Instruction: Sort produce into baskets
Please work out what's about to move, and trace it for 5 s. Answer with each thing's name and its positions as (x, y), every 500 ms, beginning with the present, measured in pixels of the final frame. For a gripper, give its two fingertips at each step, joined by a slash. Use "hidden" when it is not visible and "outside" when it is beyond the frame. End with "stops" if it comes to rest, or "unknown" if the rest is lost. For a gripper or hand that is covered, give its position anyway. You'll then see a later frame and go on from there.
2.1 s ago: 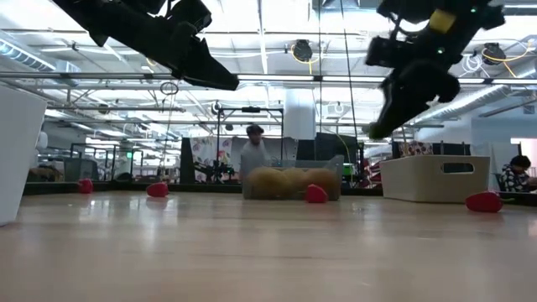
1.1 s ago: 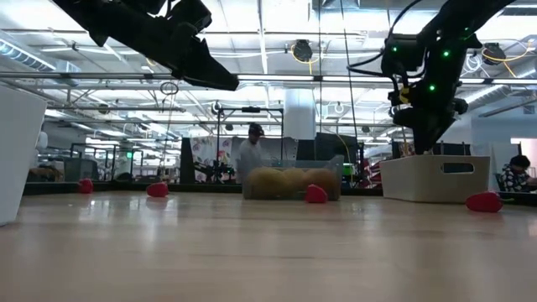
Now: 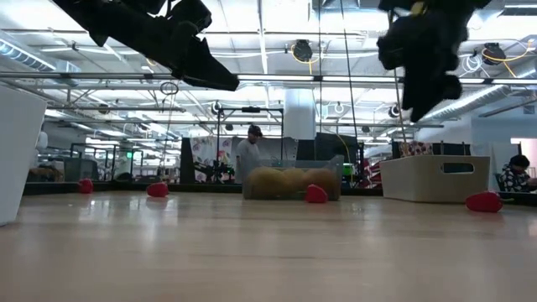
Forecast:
red pepper: (315, 194) (315, 194) (315, 194) (315, 194) (315, 194) (315, 194) (315, 194) (320, 179) (326, 154) (333, 129) (334, 115)
robot's left gripper: (236, 88)/(237, 83) (270, 89)/(270, 80) (323, 159)/(329, 167) (322, 172)/(328, 180) (322, 187)/(328, 196) (322, 195)/(328, 205) (321, 199)/(324, 205) (322, 199)/(324, 203) (336, 158)/(338, 160) (345, 130)/(347, 131) (343, 101)/(344, 101)
robot's right gripper: (401, 112)/(410, 122) (454, 124)/(458, 133) (452, 113)/(453, 124) (457, 111)/(453, 121) (456, 110)/(453, 120) (454, 108)/(451, 119) (452, 106)/(449, 118) (447, 101)/(447, 115) (438, 96)/(440, 111) (425, 81)/(429, 101) (423, 78)/(427, 99)

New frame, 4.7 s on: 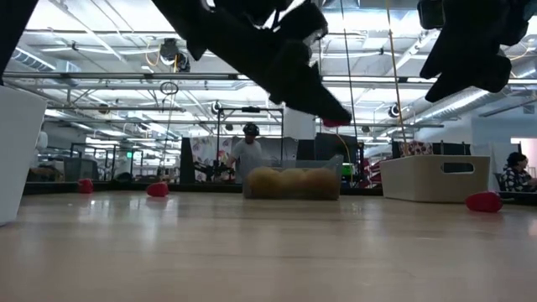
red pepper: (336, 119) (334, 111) (332, 104) (333, 98) (331, 86) (285, 81) (132, 52) hidden hidden hidden hidden
robot's left gripper: (347, 118)/(349, 118) (342, 103)/(343, 102) (343, 102)/(344, 101) (344, 98)/(346, 98) (348, 86)/(352, 85) (311, 98)/(312, 97) (125, 65)/(117, 52) outside outside outside (48, 97)/outside
robot's right gripper: (423, 79)/(428, 100) (423, 82)/(427, 102) (421, 108)/(424, 123) (397, 106)/(400, 113) (391, 108)/(394, 112) (395, 111)/(397, 115) (393, 109)/(395, 113) (393, 109)/(395, 113) (393, 109)/(395, 113) (386, 111)/(389, 115) (385, 110)/(388, 114)

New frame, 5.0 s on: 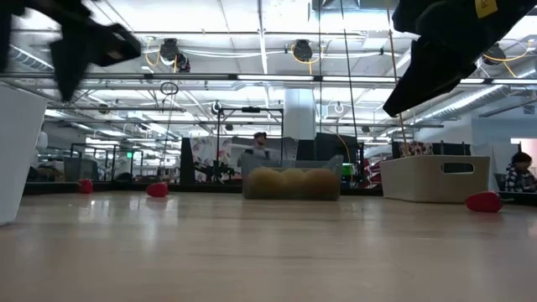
red pepper: (157, 190) (157, 190) (157, 190) (157, 190) (156, 190) (156, 190) (143, 185) (81, 159) (44, 144) hidden hidden
robot's left gripper: (48, 97)/outside (147, 124)/(116, 117) (159, 136)/(150, 134) (169, 145)/(170, 139) (163, 180)/(155, 179) (160, 196)/(149, 197) (153, 197)/(149, 197) (99, 165)/(96, 157) outside outside outside
robot's right gripper: (385, 110)/(388, 114) (384, 109)/(387, 113) (383, 110)/(385, 112) (382, 109)/(384, 111) (383, 110)/(384, 111) (383, 110)/(384, 111) (383, 110)/(384, 111) (383, 110)/(384, 111) (372, 101)/(373, 104) (348, 85)/(351, 89) (343, 87)/(347, 90)

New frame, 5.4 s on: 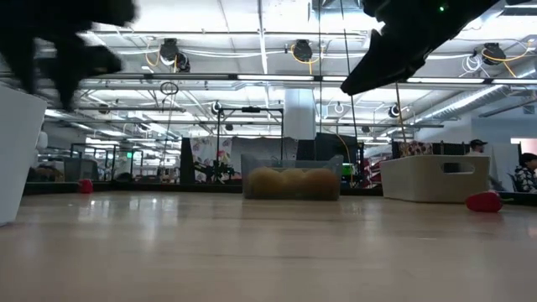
red pepper: (86, 186) (86, 186) (86, 186) (86, 186) (86, 186) (84, 186) (78, 186) (76, 186) (96, 146) (55, 63) hidden
robot's left gripper: (50, 112)/(8, 98) (122, 156)/(117, 156) (107, 174)/(105, 179) (97, 173)/(95, 181) (85, 179)/(80, 188) (85, 185)/(83, 191) (82, 187)/(81, 190) (81, 187)/(81, 188) (101, 149)/(102, 148) (69, 71)/(67, 66) outside
robot's right gripper: (343, 90)/(347, 93) (352, 106)/(356, 106) (360, 113)/(363, 111) (360, 114)/(362, 111) (360, 114)/(363, 112) (360, 114)/(363, 112) (360, 114)/(363, 112) (360, 114)/(363, 112) (360, 114)/(363, 112) (356, 110)/(360, 109) (338, 89)/(345, 94)

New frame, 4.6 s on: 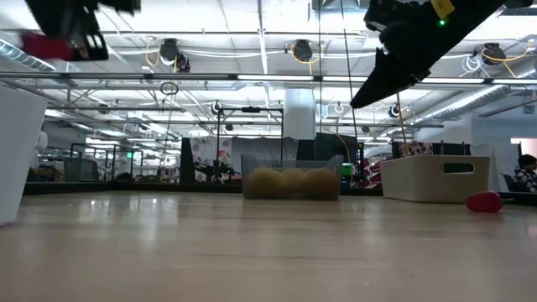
red pepper: (484, 202) (484, 202) (484, 202) (484, 202) (484, 202) (475, 203) (409, 153) (226, 48) (86, 3) hidden hidden
robot's left gripper: (56, 51)/(52, 44) outside outside (34, 102)/outside (117, 92)/(89, 81) (158, 106)/(139, 100) (180, 103)/(169, 95) (177, 103)/(166, 95) (177, 104)/(165, 97) (176, 107)/(164, 100) (175, 110)/(163, 103)
robot's right gripper: (353, 107)/(357, 107) (337, 88)/(344, 94) (376, 109)/(379, 120) (459, 155)/(471, 156) (473, 185)/(485, 182) (489, 210)/(495, 202) (457, 201)/(458, 200) (264, 37)/(264, 46) outside outside (18, 26)/(66, 69)

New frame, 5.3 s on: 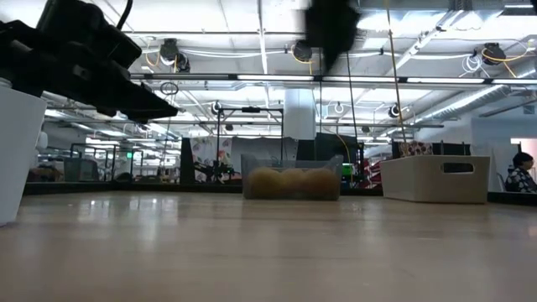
robot's left gripper: (174, 111)/(163, 104) (180, 91)/(169, 80) (180, 104)/(169, 94) (181, 105)/(169, 95) (180, 105)/(168, 95) (179, 105)/(166, 95) (177, 110)/(163, 99) stops
robot's right gripper: (293, 47)/(295, 81) outside outside outside outside outside outside outside outside outside (372, 42)/(370, 53)

